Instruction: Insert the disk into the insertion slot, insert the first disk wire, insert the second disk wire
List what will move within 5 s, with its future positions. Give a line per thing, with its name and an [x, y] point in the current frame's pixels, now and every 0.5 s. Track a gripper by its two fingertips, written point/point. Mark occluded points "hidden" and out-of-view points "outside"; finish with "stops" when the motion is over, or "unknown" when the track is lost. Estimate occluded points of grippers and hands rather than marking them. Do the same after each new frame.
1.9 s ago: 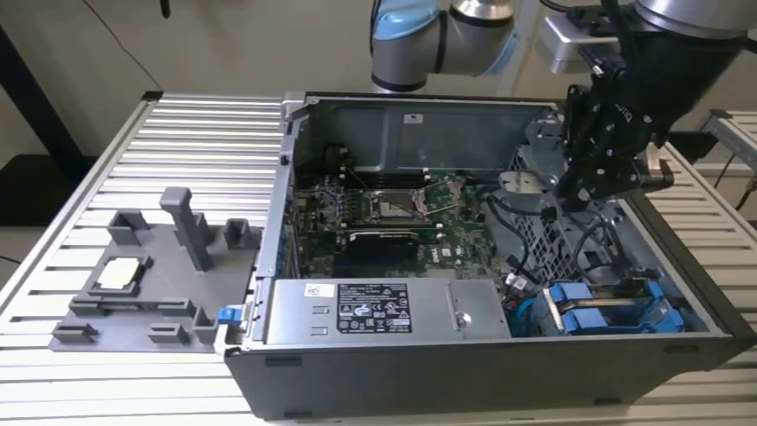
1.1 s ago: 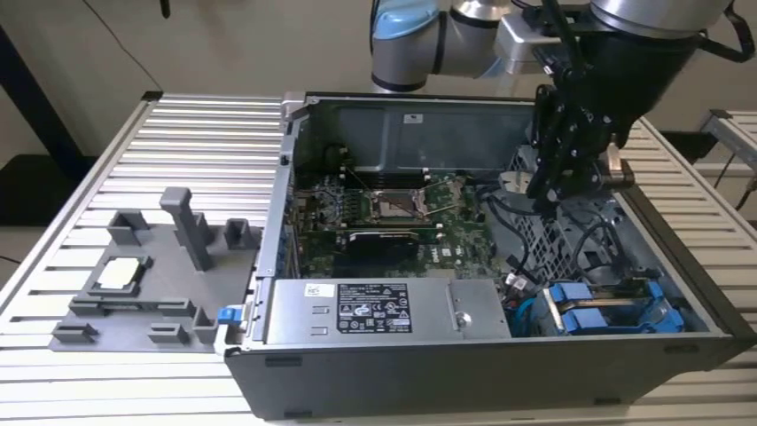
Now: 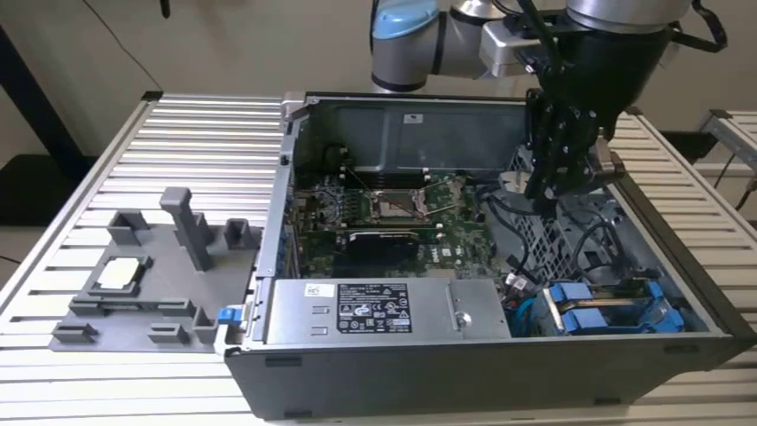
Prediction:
gripper: [536, 196]/[543, 208] [536, 201]/[544, 212] [536, 200]/[543, 210] [539, 206]/[547, 216] [539, 208]/[548, 217] [539, 208]/[547, 217] [539, 211]/[547, 220] stops

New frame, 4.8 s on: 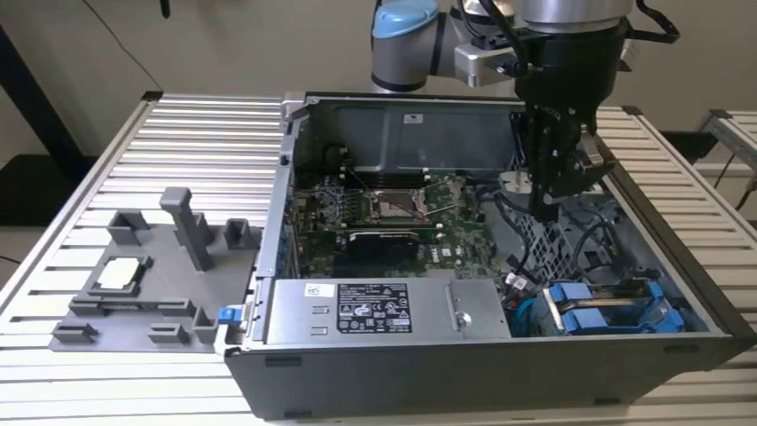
black disk cable with connector: [523, 211] [531, 214] [538, 218] [546, 222] [555, 227] [564, 232] [573, 237] [582, 243] [580, 243] [574, 241] [569, 240]
gripper: [541, 214]/[545, 218] [542, 215]/[545, 218] [553, 221]/[556, 225] [566, 229]/[569, 232] [579, 238]/[584, 242] [594, 250]/[598, 254] [609, 262]/[614, 267] [617, 270]/[622, 275] [616, 268]/[621, 273] [607, 256]/[611, 261] [600, 246]/[604, 251]

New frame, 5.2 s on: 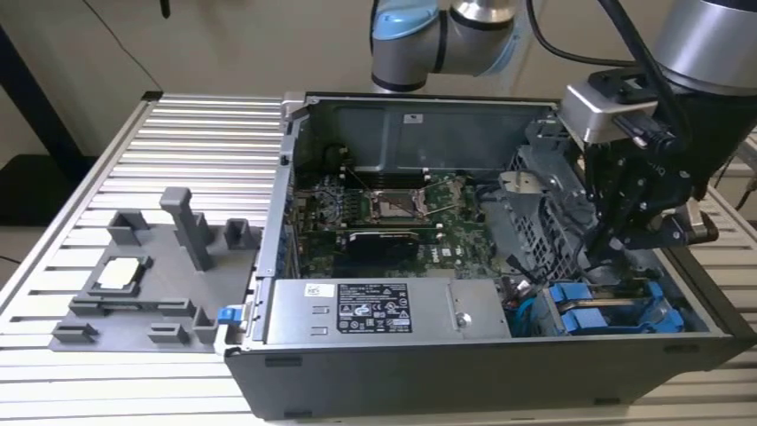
gripper: [599, 248]/[603, 253] [603, 262]/[607, 268] [610, 273]/[614, 278] [603, 261]/[607, 267] [600, 255]/[603, 261] [598, 255]/[601, 261] [598, 255]/[602, 261] [602, 258]/[605, 264] [609, 265]/[612, 271] [611, 270]/[614, 276] [611, 271]/[615, 277]

